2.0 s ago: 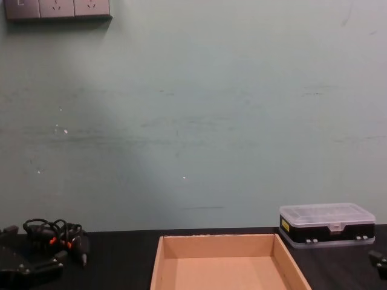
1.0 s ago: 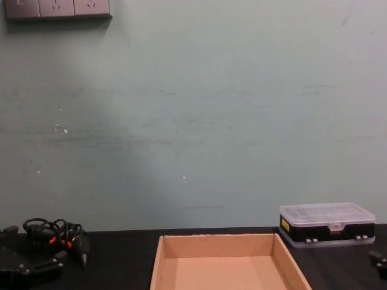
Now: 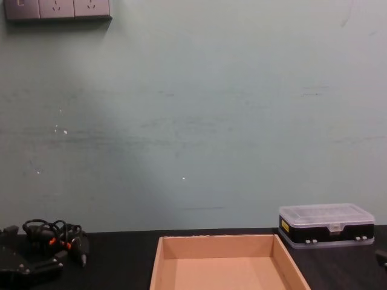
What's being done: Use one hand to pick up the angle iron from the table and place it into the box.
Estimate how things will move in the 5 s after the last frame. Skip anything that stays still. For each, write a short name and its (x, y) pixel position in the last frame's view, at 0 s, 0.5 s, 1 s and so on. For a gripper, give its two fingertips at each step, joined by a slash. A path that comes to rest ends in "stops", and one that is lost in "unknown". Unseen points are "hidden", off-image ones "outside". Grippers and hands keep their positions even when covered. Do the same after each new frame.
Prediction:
silver angle bracket: hidden hidden hidden hidden hidden hidden hidden hidden (367, 267) (297, 206) (257, 237)
robot's right gripper: (381, 258)/outside outside outside outside outside outside outside outside outside (300, 208)/(308, 192) (256, 236)/(265, 223)

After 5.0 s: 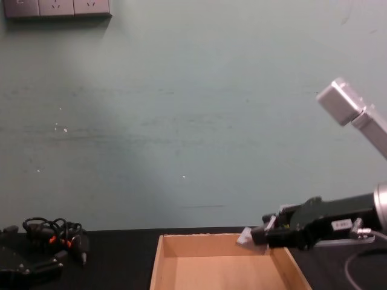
silver angle bracket: (257, 237) (249, 269) (259, 276) (272, 286) stops
robot's right gripper: (256, 236)/(265, 223) (248, 269)/(256, 255) (258, 278)/(266, 263) (261, 279)/(275, 253) (275, 256)/(291, 222) (304, 280)/(301, 231) outside outside outside outside outside

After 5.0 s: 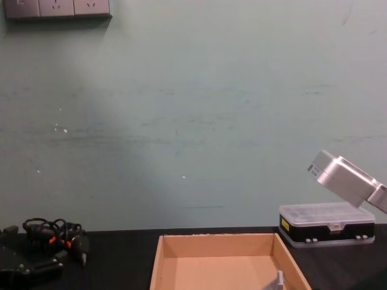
silver angle bracket: hidden hidden hidden (257, 240) (231, 238) (210, 272) (207, 286) stops
robot's right gripper: outside outside outside (239, 194)/(247, 178) (213, 202)/(225, 191) (189, 267)/(200, 253) (188, 279)/(203, 260) (194, 258)/(218, 229) (200, 234)/(231, 209) (204, 279)/(235, 247) outside

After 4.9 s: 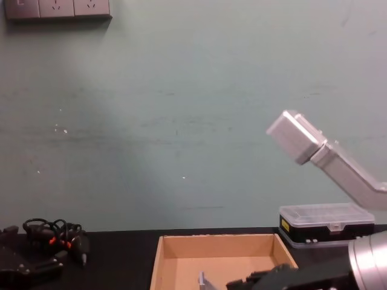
silver angle bracket: hidden hidden hidden hidden hidden hidden (230, 199) (251, 199) (245, 236) (239, 254) (241, 265)
robot's right gripper: outside outside outside outside outside outside (217, 223)/(220, 220) (255, 184)/(258, 182) (248, 221)/(251, 218) (240, 241)/(243, 238) (234, 246)/(242, 239)

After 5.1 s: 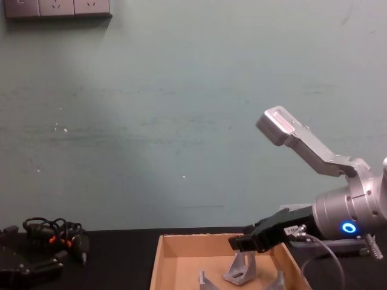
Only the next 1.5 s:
robot's right gripper: (233, 243)/(244, 234) (240, 209)/(267, 188) (280, 211)/(316, 180) (292, 225)/(327, 192)

